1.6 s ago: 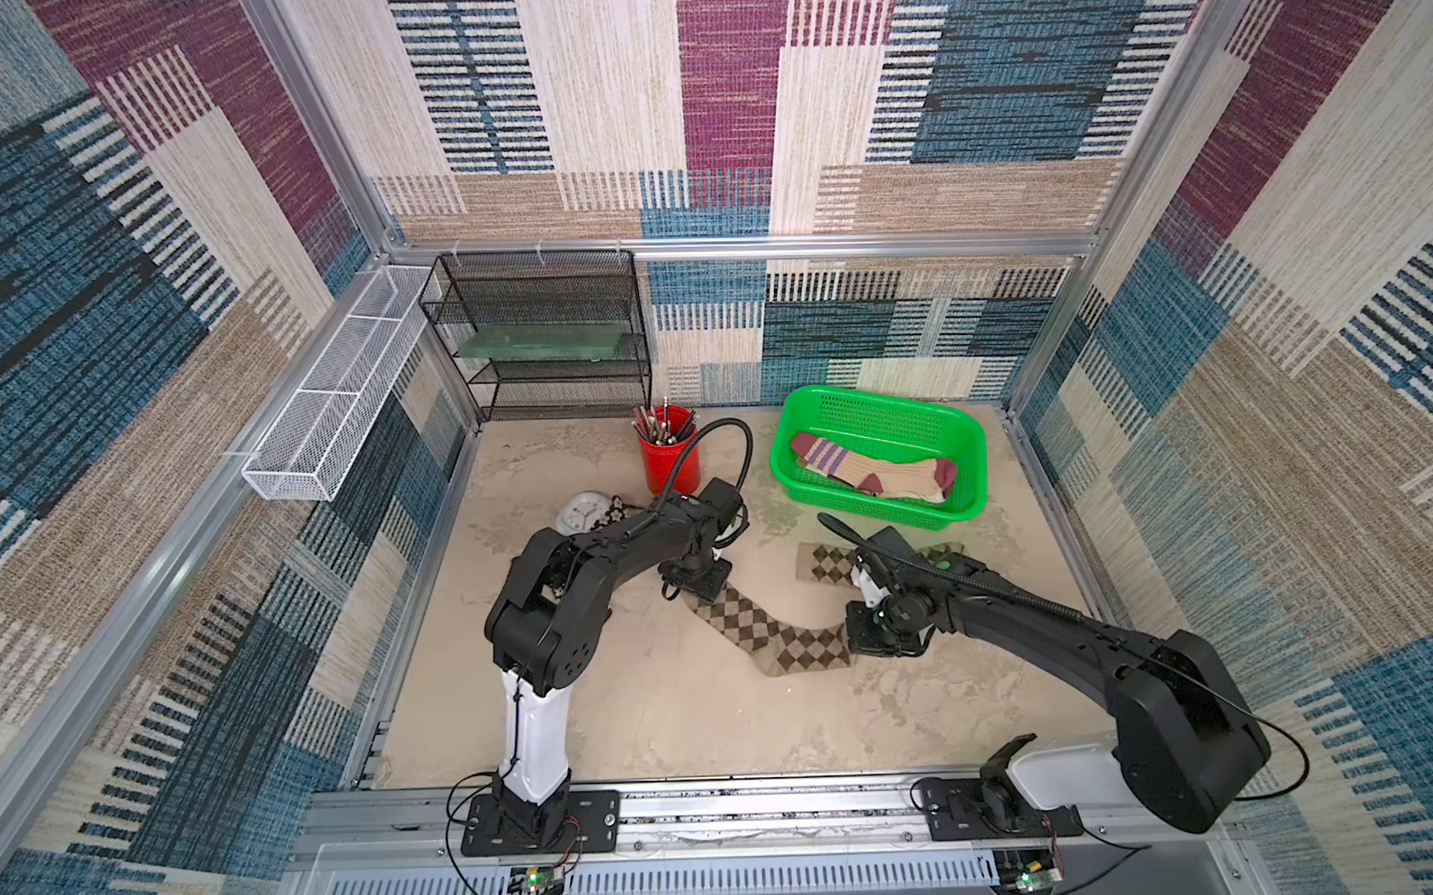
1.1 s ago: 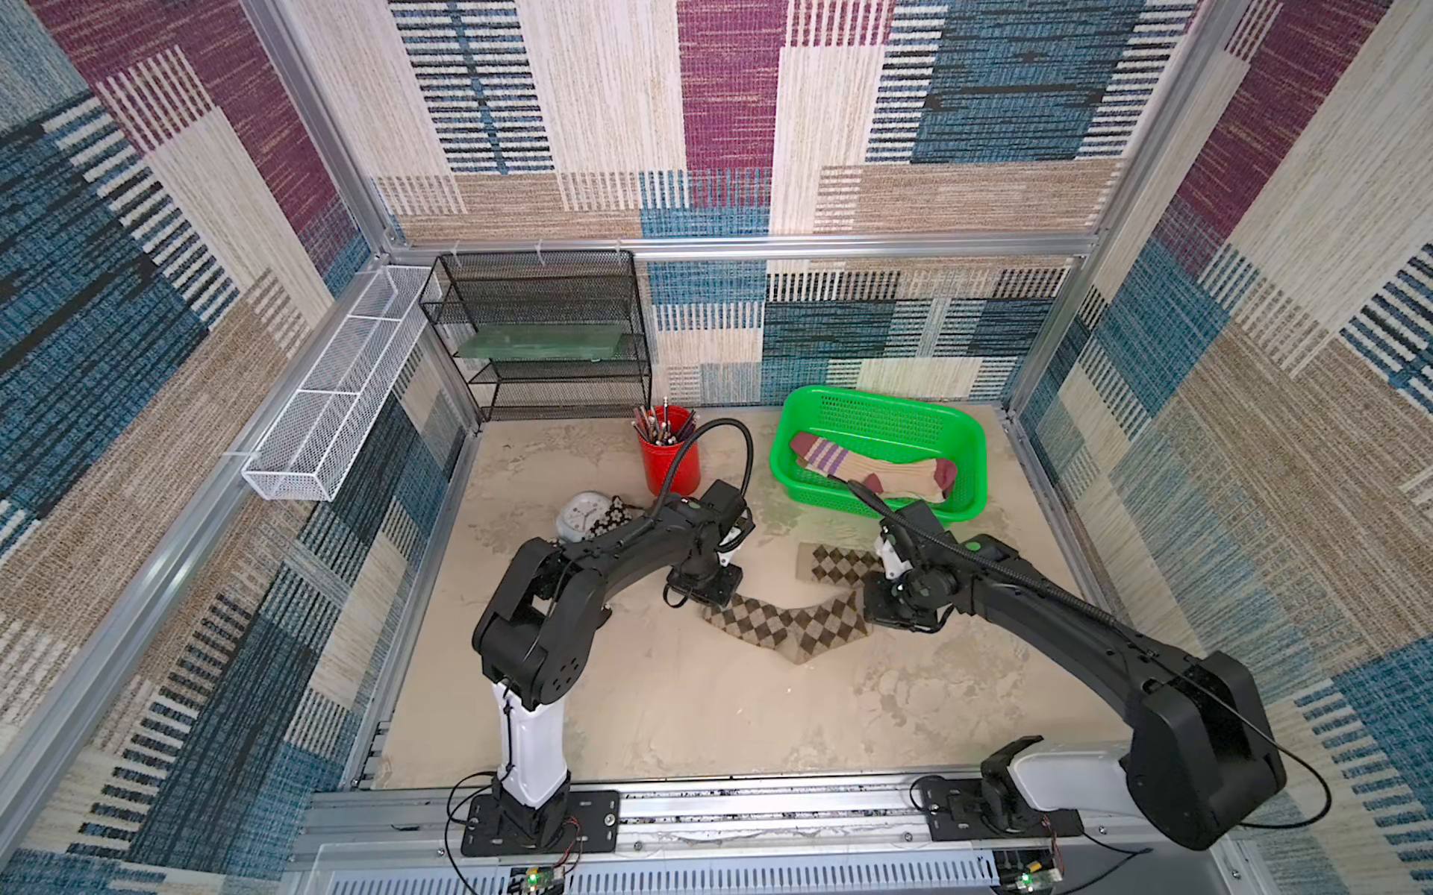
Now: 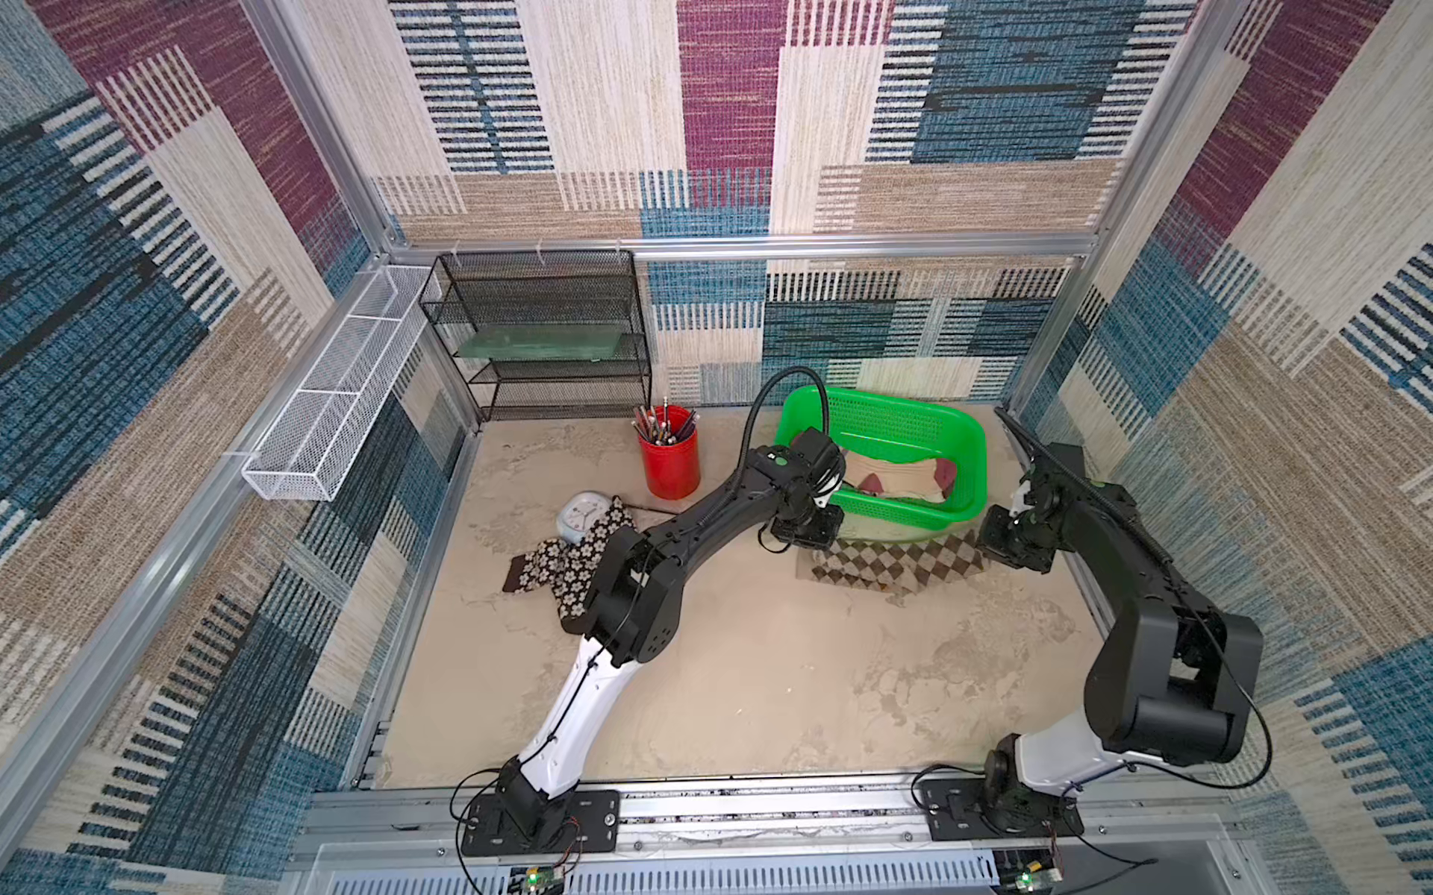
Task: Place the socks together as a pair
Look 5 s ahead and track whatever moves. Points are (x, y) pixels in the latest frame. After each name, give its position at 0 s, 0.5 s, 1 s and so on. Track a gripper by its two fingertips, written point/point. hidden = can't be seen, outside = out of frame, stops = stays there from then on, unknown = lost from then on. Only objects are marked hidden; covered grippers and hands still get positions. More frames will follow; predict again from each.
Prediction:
brown checkered sock: (900, 564) (890, 569) (884, 573) (884, 573) (886, 572) (891, 563) (892, 511) (882, 457) (855, 463) (834, 498) (848, 506)
brown checkered sock: (887, 568) (887, 568) (887, 568) (887, 568) (887, 568) (891, 562) (892, 514) (882, 461) (855, 466) (834, 500) (848, 508)
green plastic basket: (880, 456) (880, 456) (880, 456) (880, 456) (880, 456) (880, 456) (880, 456) (880, 456) (880, 456) (867, 490) (864, 499)
beige and maroon striped socks: (875, 470) (875, 470) (875, 470) (875, 470) (875, 470) (875, 470) (875, 470) (875, 470) (875, 470) (863, 507) (860, 517)
robot's left gripper: (828, 546)/(829, 546) (814, 550)/(821, 551) (784, 547)/(815, 551) (793, 564)/(825, 568) (807, 570)/(811, 571) (822, 540)/(824, 540) (831, 461)/(833, 461) (821, 439)/(822, 439) (804, 445)/(805, 445) (788, 480)/(789, 480) (786, 474)/(787, 474)
robot's right gripper: (985, 552)/(988, 553) (965, 558)/(975, 563) (963, 562)/(991, 577) (953, 567)/(982, 582) (954, 574)/(957, 575) (958, 566)/(960, 567) (956, 522)/(958, 523) (946, 449)/(948, 450) (896, 466)/(897, 467) (866, 526)/(868, 527) (903, 508)/(905, 508)

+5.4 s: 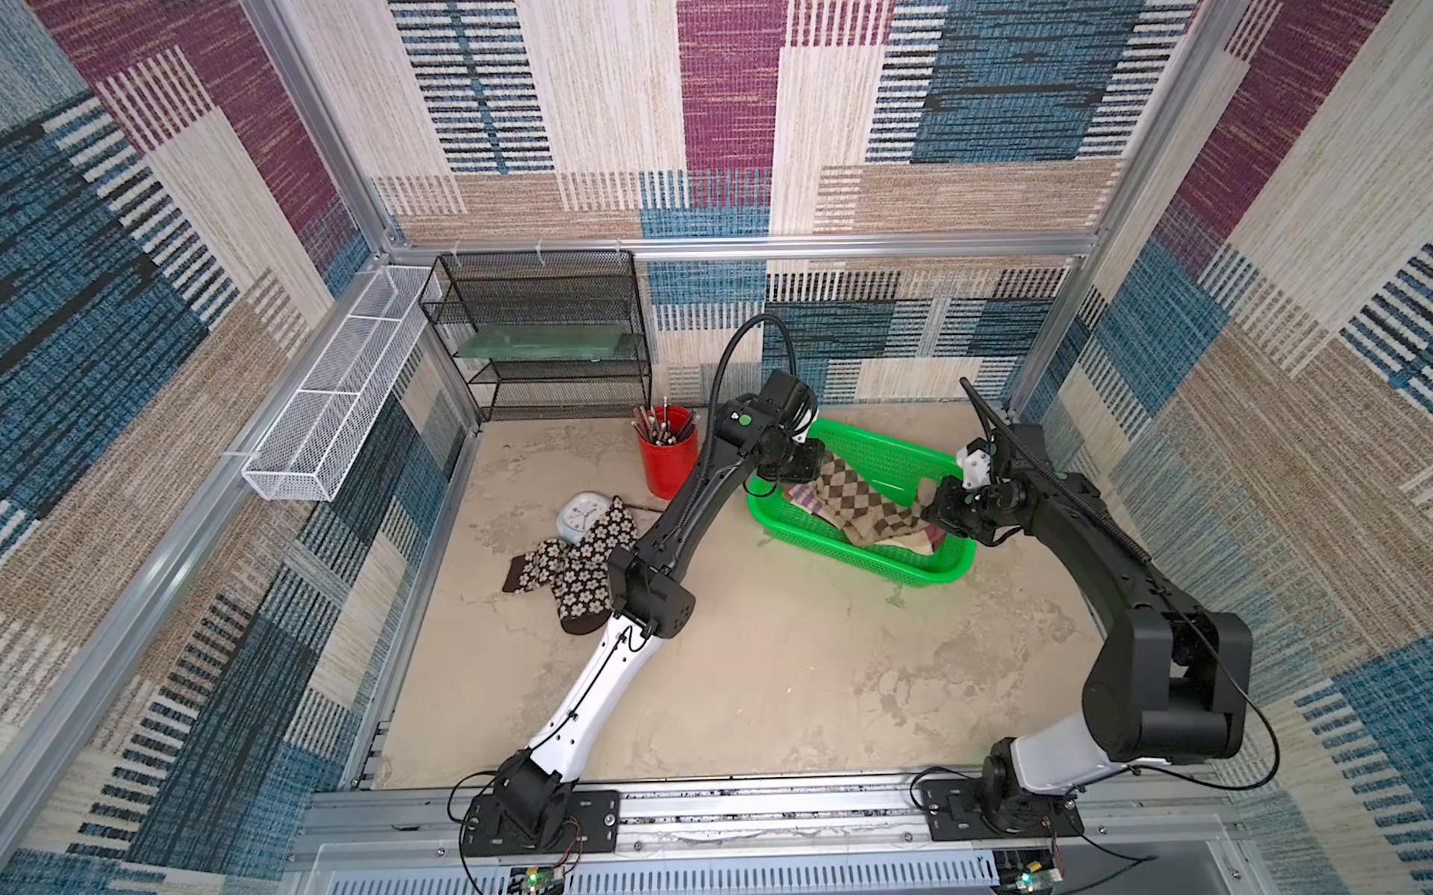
dark brown floral sock: (591, 564) (591, 564) (591, 564) (591, 564) (591, 564) (591, 564) (591, 564) (594, 561) (597, 559) (595, 578) (645, 612)
robot's left gripper: (815, 473)/(816, 473) (809, 463)/(810, 463) (795, 471)/(818, 470) (753, 418)/(792, 412) (619, 411)/(664, 398) (557, 556)/(609, 536) (562, 609)/(598, 586) (566, 631)/(591, 612) (580, 608)/(586, 602) (595, 580)/(598, 578) (690, 624)/(692, 622)
robot's right gripper: (924, 514)/(926, 515) (930, 510)/(932, 512) (926, 514)/(938, 520) (939, 496)/(970, 511) (918, 505)/(964, 523) (899, 504)/(946, 517) (858, 510)/(901, 517) (852, 512)/(895, 520) (848, 516)/(890, 525) (834, 508)/(875, 516) (822, 528)/(861, 533)

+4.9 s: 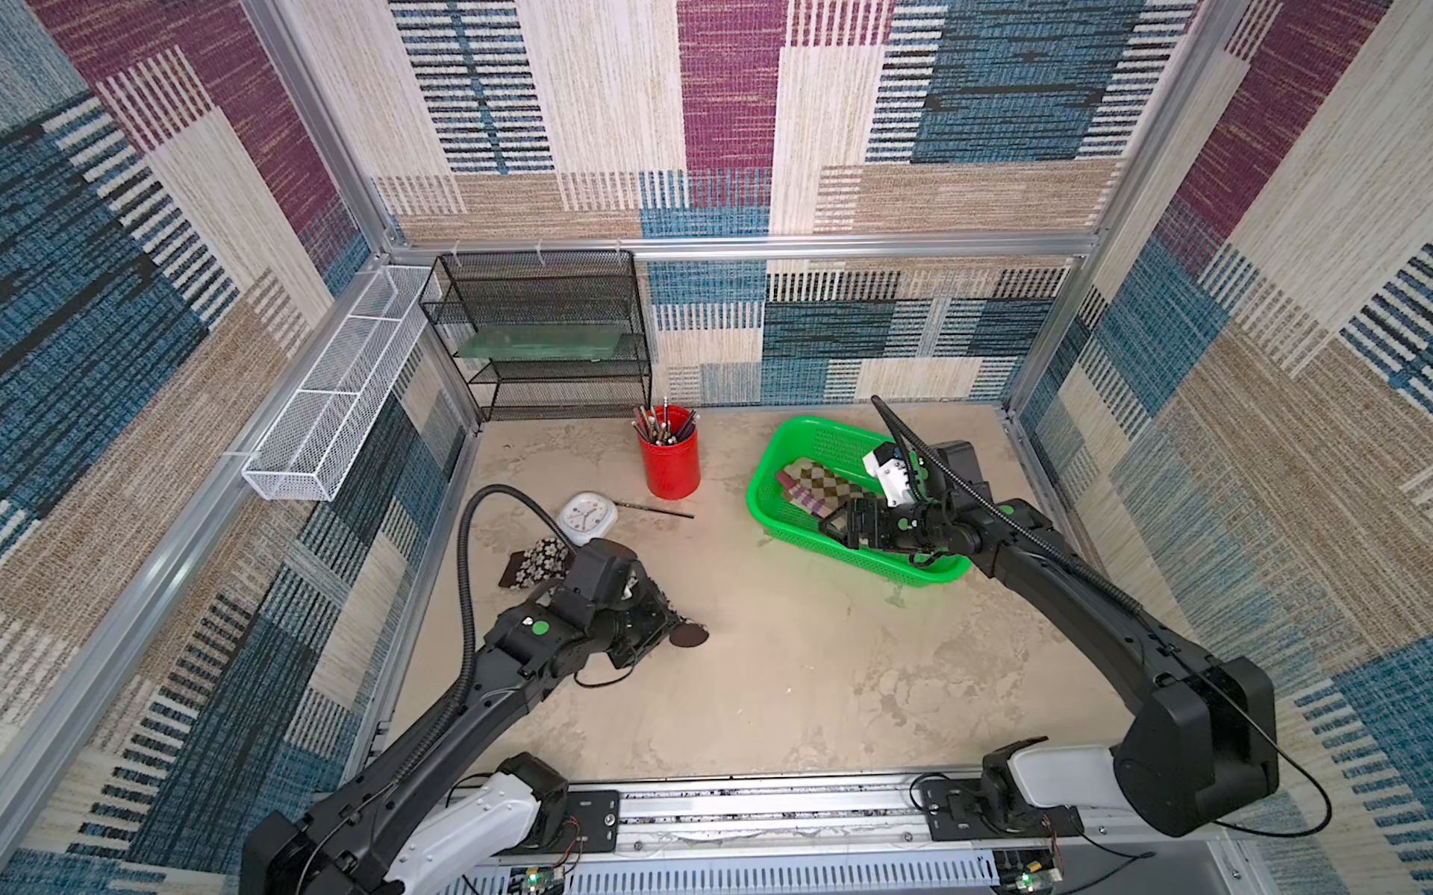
dark brown floral sock: (634, 611) (716, 618) (737, 623) (741, 624) (741, 624) (741, 624) (741, 624) (749, 630) (754, 653) (775, 662) (776, 661)
robot's left gripper: (675, 619)/(677, 617) (768, 622)/(770, 620) (717, 607)/(753, 580) (659, 604)/(704, 606) (645, 597)/(676, 635) (645, 589)/(665, 629) (667, 607)/(672, 620) (682, 616)/(682, 617) (683, 631)/(684, 631) (708, 642)/(708, 643) (719, 644)/(719, 644)
robot's right gripper: (820, 526)/(860, 531) (850, 536)/(890, 543) (842, 589)/(880, 591) (792, 656)/(832, 637) (784, 676)/(827, 654) (784, 676)/(826, 657) (793, 675)/(837, 660) (813, 661)/(818, 660) (811, 672)/(813, 672) (826, 650)/(840, 657) (795, 662)/(820, 652)

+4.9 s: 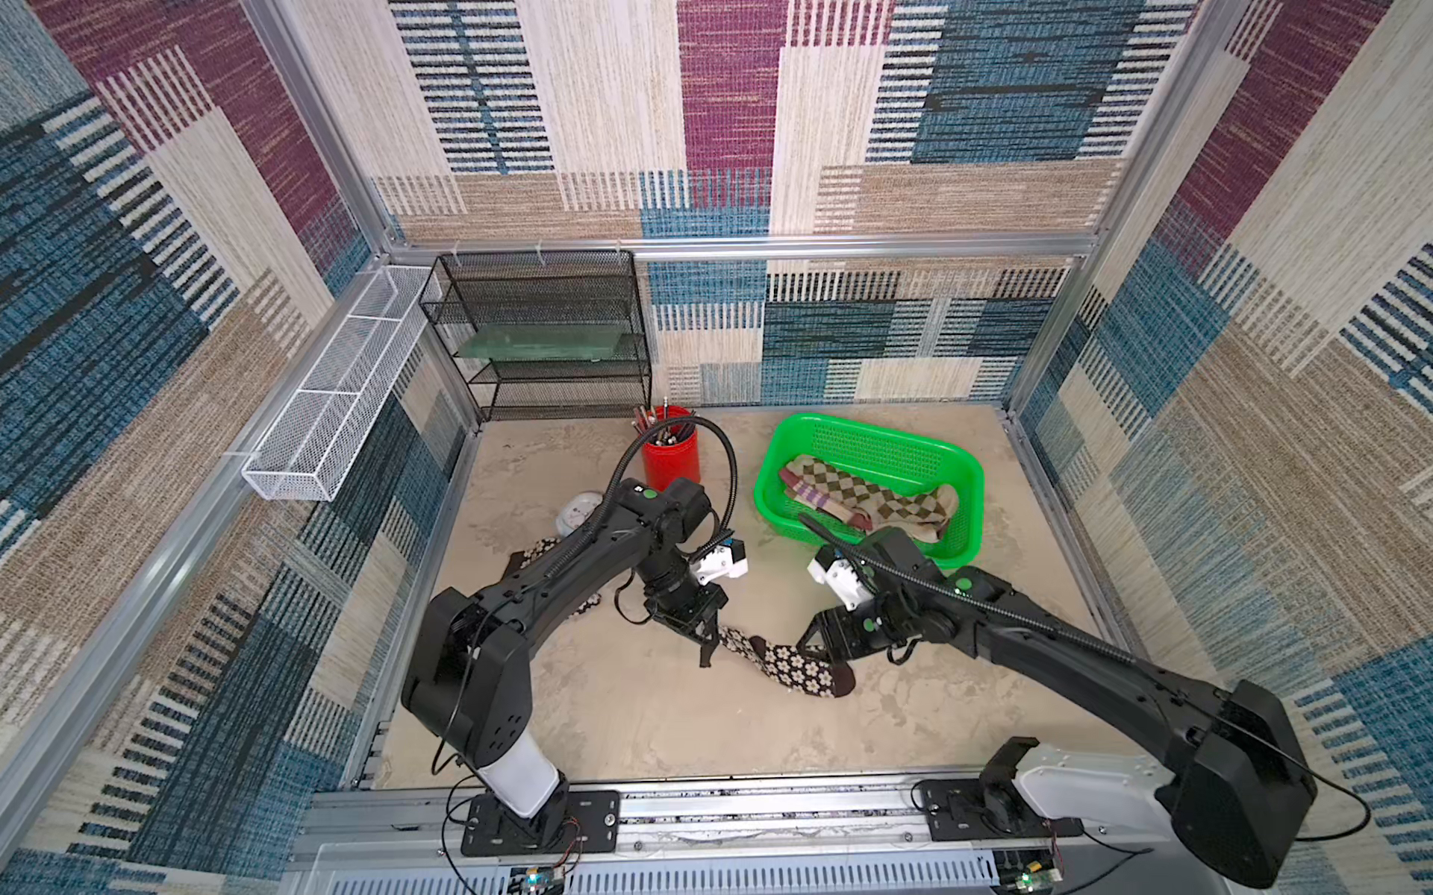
dark brown floral sock: (777, 662) (773, 651) (767, 614) (751, 630) (743, 643) (744, 640) (743, 640) (743, 640) (745, 640) (754, 648) (760, 655)
robot's left gripper: (715, 645)/(715, 645) (740, 628)/(741, 628) (727, 633)/(728, 633) (680, 605)/(681, 605) (667, 619)/(667, 619) (652, 561)/(705, 581) (632, 574)/(690, 600) (663, 619)/(699, 670) (672, 628)/(687, 676) (684, 633)/(684, 635) (697, 648)/(697, 648)
robot's right gripper: (799, 649)/(825, 642) (767, 684)/(795, 667) (780, 605)/(787, 603) (749, 597)/(750, 596) (760, 667)/(761, 667) (766, 634)/(773, 634) (763, 614)/(786, 611) (765, 628)/(808, 619) (781, 633)/(824, 626) (788, 640)/(830, 634) (780, 654)/(824, 647)

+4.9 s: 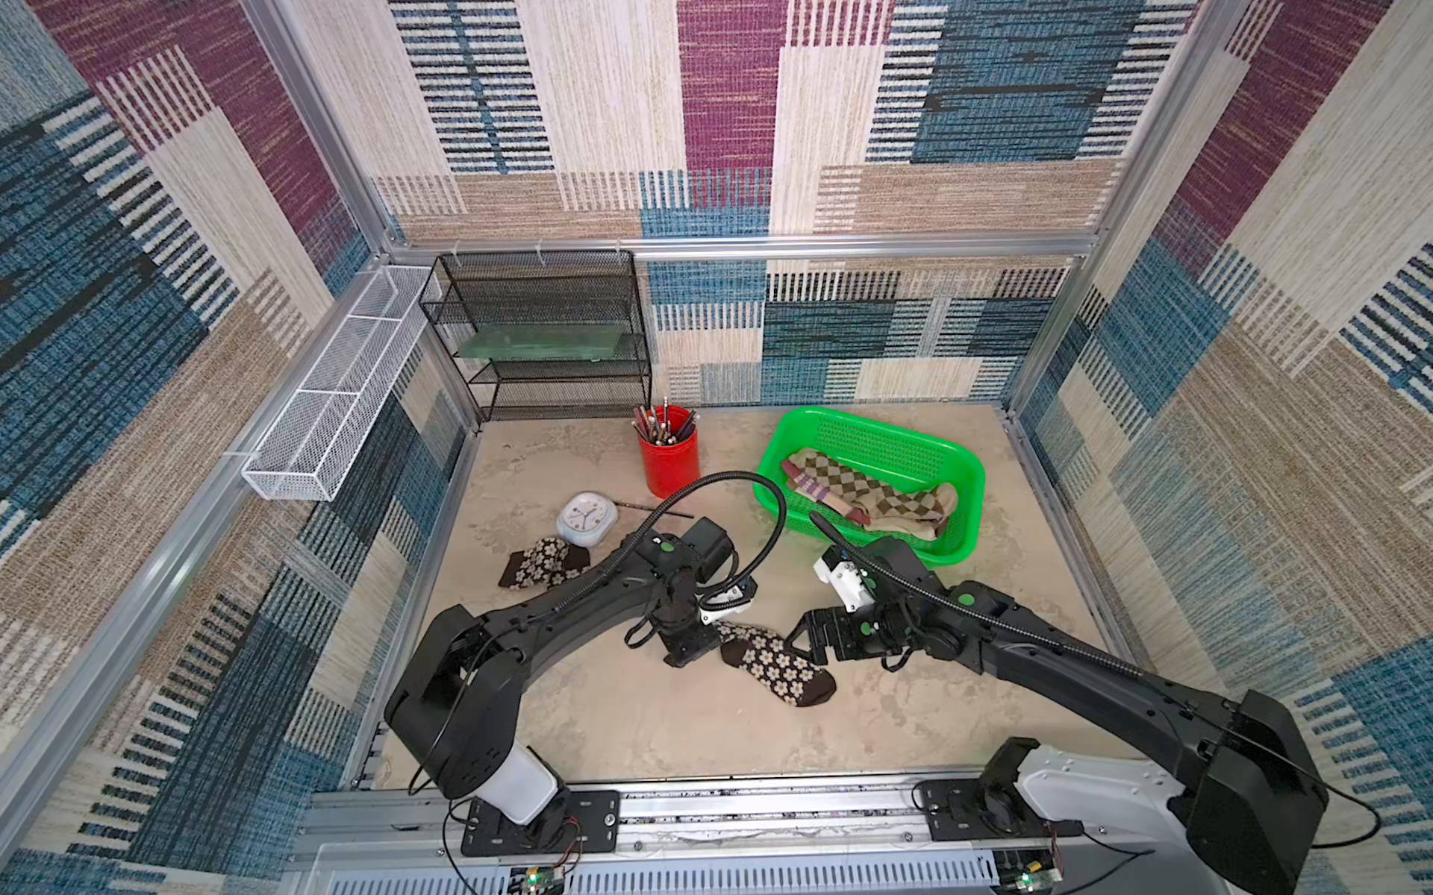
robot's left gripper: (693, 649)/(694, 650) (707, 641)/(707, 641) (684, 617)/(693, 617) (637, 556)/(662, 563) (652, 611)/(677, 640) (686, 641)/(693, 668) (685, 668)/(687, 685) (686, 665)/(687, 670) (690, 653)/(691, 654) (684, 654)/(700, 686) (697, 658)/(708, 682)
robot's right gripper: (785, 647)/(828, 642) (778, 674)/(815, 666) (799, 681)/(800, 681) (803, 678)/(804, 678) (811, 683)/(812, 683) (813, 685)/(814, 685) (811, 683)/(813, 683) (811, 683)/(812, 682) (812, 683)/(813, 683) (822, 688)/(823, 688) (826, 688)/(827, 687)

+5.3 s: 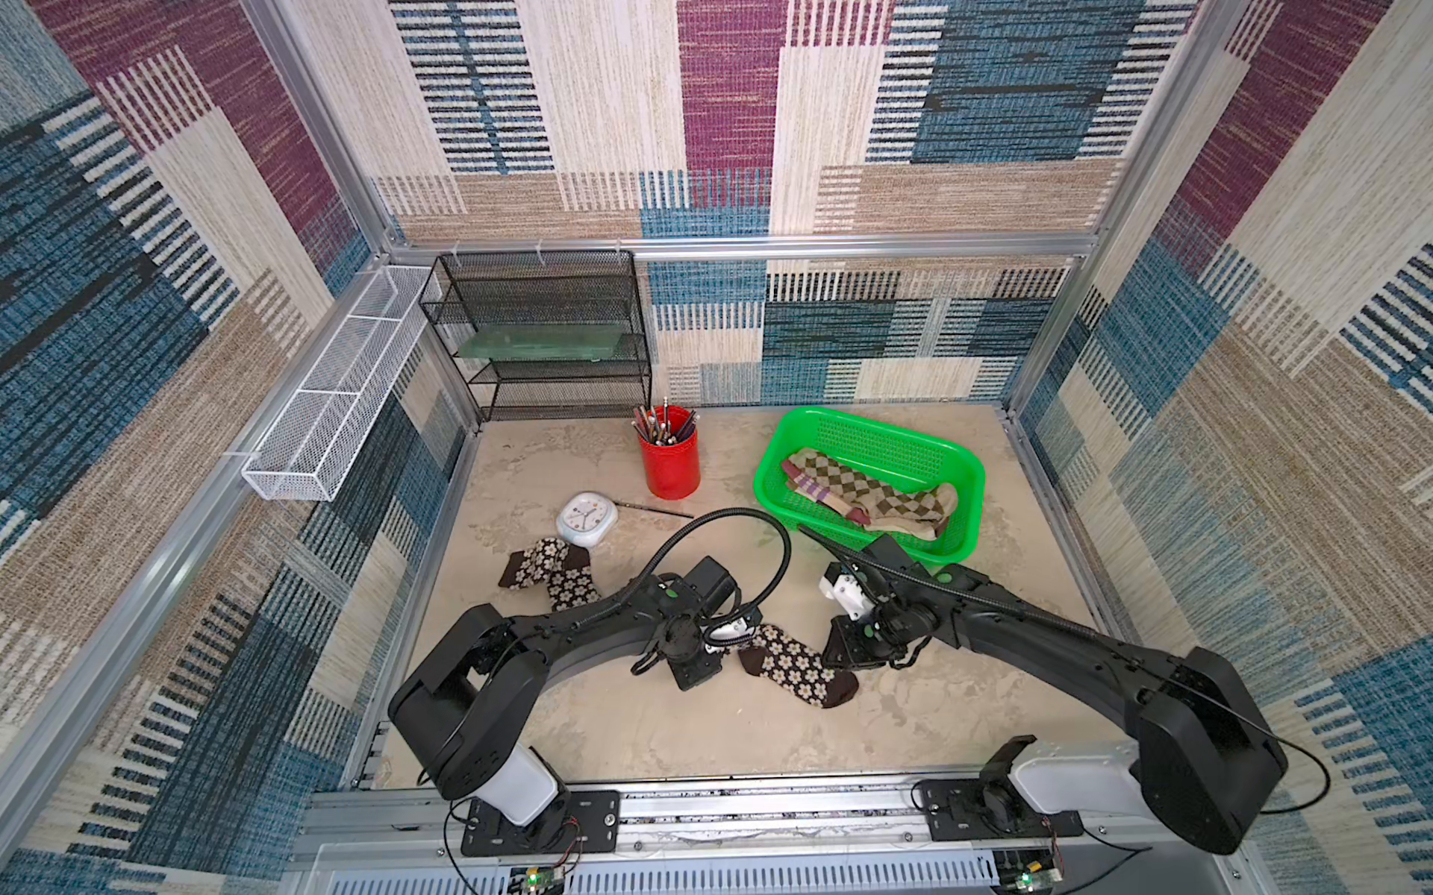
dark brown floral sock: (779, 658) (784, 658) (773, 662) (760, 652) (747, 644) (739, 654) (758, 657) stops
robot's left gripper: (698, 660)/(703, 672) (712, 659)/(712, 660) (723, 637)/(724, 637) (718, 630)/(718, 629) (686, 605)/(687, 605) (653, 564)/(669, 561) (621, 556)/(661, 559) (521, 570)/(572, 549) (486, 562)/(517, 537) (504, 575)/(520, 561) (527, 557)/(528, 557)
robot's right gripper: (821, 664)/(829, 663) (827, 626)/(839, 627) (817, 626)/(850, 628) (792, 666)/(802, 666) (802, 673)/(804, 672) (806, 690)/(807, 689) (839, 659)/(842, 658) (786, 612)/(835, 601) (768, 622)/(817, 609) (768, 623)/(818, 610) (761, 612)/(809, 600)

